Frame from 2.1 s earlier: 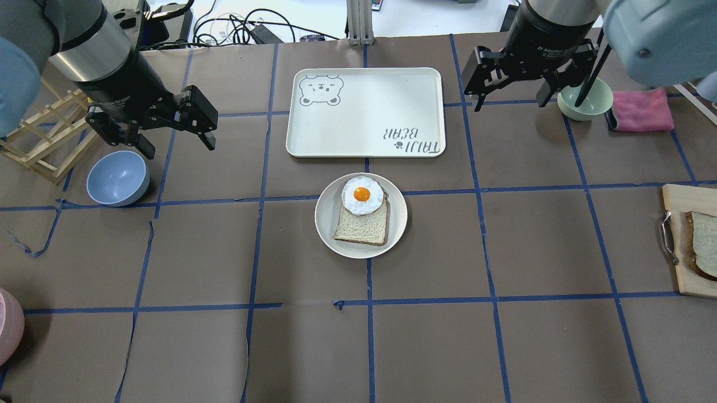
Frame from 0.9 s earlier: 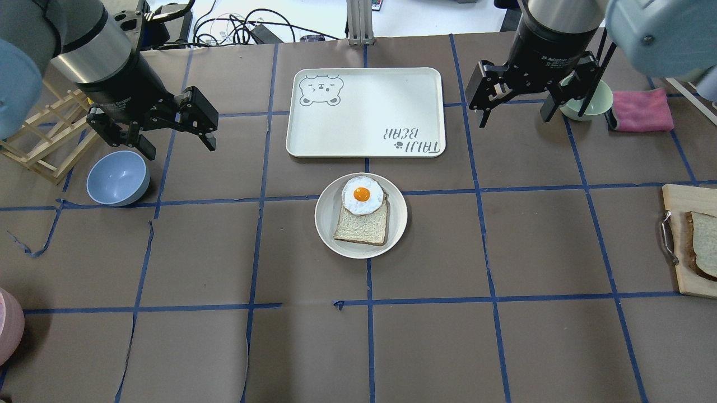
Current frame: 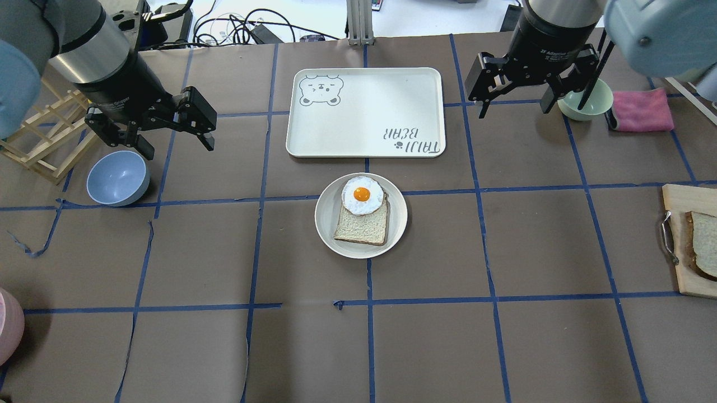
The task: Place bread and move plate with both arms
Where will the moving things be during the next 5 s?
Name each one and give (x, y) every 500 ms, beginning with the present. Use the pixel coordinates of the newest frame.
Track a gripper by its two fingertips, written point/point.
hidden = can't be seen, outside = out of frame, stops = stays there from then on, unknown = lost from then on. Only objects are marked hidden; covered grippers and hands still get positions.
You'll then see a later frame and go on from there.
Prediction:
robot's left gripper: (155, 156)/(210, 147) (155, 156)/(210, 148) (155, 157)/(210, 148) (156, 158)/(211, 149) (160, 158)/(214, 150) (160, 158)/(214, 149) (159, 160)/(213, 150) (155, 155)/(210, 146) (150, 157)/(205, 151) (142, 157)/(198, 154) (144, 160)/(199, 157)
robot's right gripper: (482, 113)/(541, 109) (490, 114)/(548, 111) (504, 97)/(563, 96) (495, 93)/(554, 91) (486, 99)/(544, 94) (566, 116)/(626, 114) (638, 170)/(694, 175) (676, 213)/outside (677, 223)/(716, 227) (683, 234)/(716, 238) (691, 238)/(707, 241)

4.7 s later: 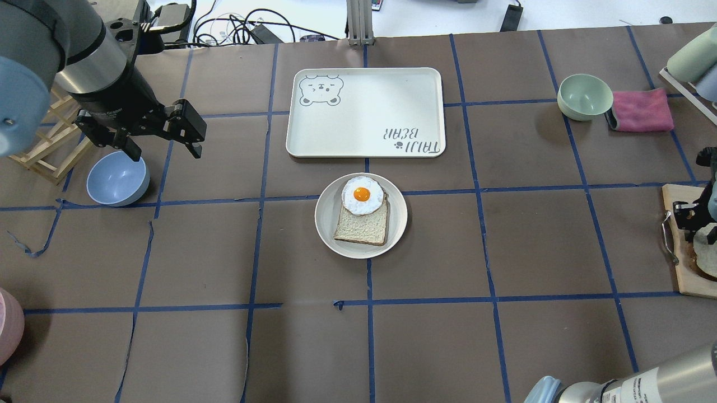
rounded bread slice with dark crust: (713, 246) (715, 246) (715, 239) (698, 232) (593, 224) (489, 216) (387, 209) (371, 212) stops
robot's left gripper: (142, 157)/(198, 154) (144, 161)/(199, 158) (145, 161)/(200, 158) (142, 160)/(198, 157) (142, 162)/(198, 159) (143, 162)/(199, 159) (144, 163)/(199, 160) (143, 163)/(199, 160) (145, 164)/(200, 161) (146, 164)/(201, 160) (155, 165)/(207, 161)
robot's right gripper: (688, 236)/(712, 240) (693, 239)/(704, 241) (697, 238)/(700, 238) (698, 213)/(701, 214) (611, 166)/(614, 166) (445, 168)/(447, 168) (373, 187)/(375, 188) (354, 198)/(356, 199) (348, 197)/(351, 197) (333, 182)/(356, 186) (363, 144)/(407, 146)

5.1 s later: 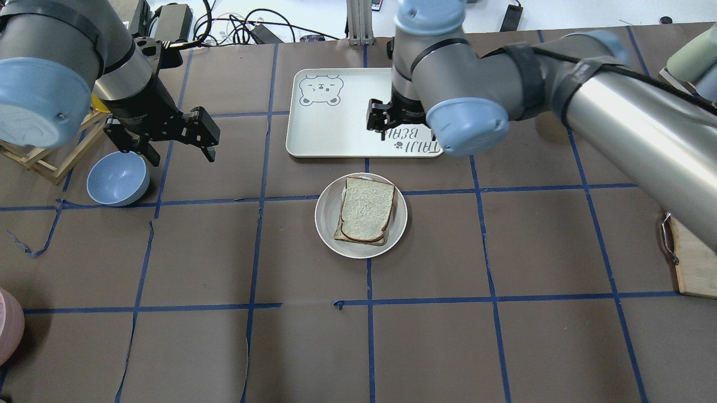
rounded bread slice with dark crust: (366, 209) (366, 209) (366, 209) (366, 209) (366, 209) (368, 209) (369, 196) (369, 175) (369, 152) (371, 125) (372, 100)
round white plate: (361, 216) (361, 216) (361, 216) (361, 216) (361, 216) (362, 216) (361, 203) (359, 183) (358, 160) (361, 133) (363, 108)
square bread slice: (363, 218) (363, 218) (363, 218) (363, 218) (363, 218) (364, 218) (363, 206) (362, 185) (362, 162) (364, 135) (367, 110)
fried egg: hidden hidden hidden hidden hidden hidden hidden hidden (359, 141) (361, 116) (363, 92)
robot's left gripper: (160, 163)/(211, 159) (216, 165)/(259, 160) (266, 185)/(299, 183) (291, 199)/(316, 198) (303, 210)/(325, 211) (315, 216)/(325, 216) (320, 208)/(323, 208) (317, 187)/(319, 187) (307, 156)/(309, 155) (314, 123)/(316, 122) (323, 113)/(324, 113)
robot's right gripper: (383, 136)/(429, 137) (469, 124)/(522, 119) (482, 113)/(540, 107) (489, 105)/(548, 99) (494, 97)/(554, 90) (490, 92)/(551, 86) (492, 88)/(555, 86) stops

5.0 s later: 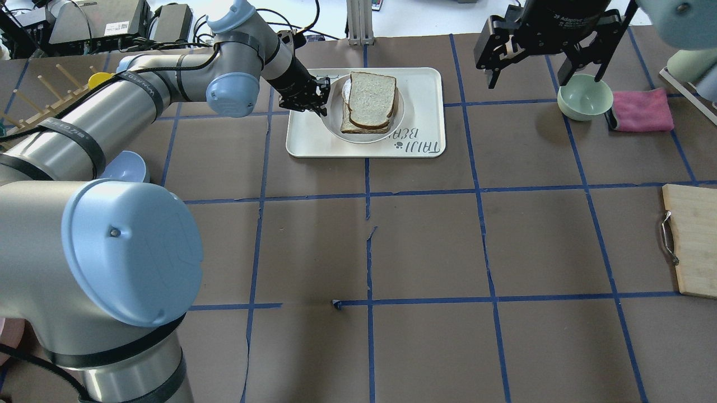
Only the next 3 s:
robot's left gripper: (322, 114)/(323, 113) (327, 112)/(329, 111) (306, 109)/(334, 97) (263, 107)/(300, 98) (206, 118)/(256, 110) (182, 152)/(237, 143) (161, 164)/(219, 157)

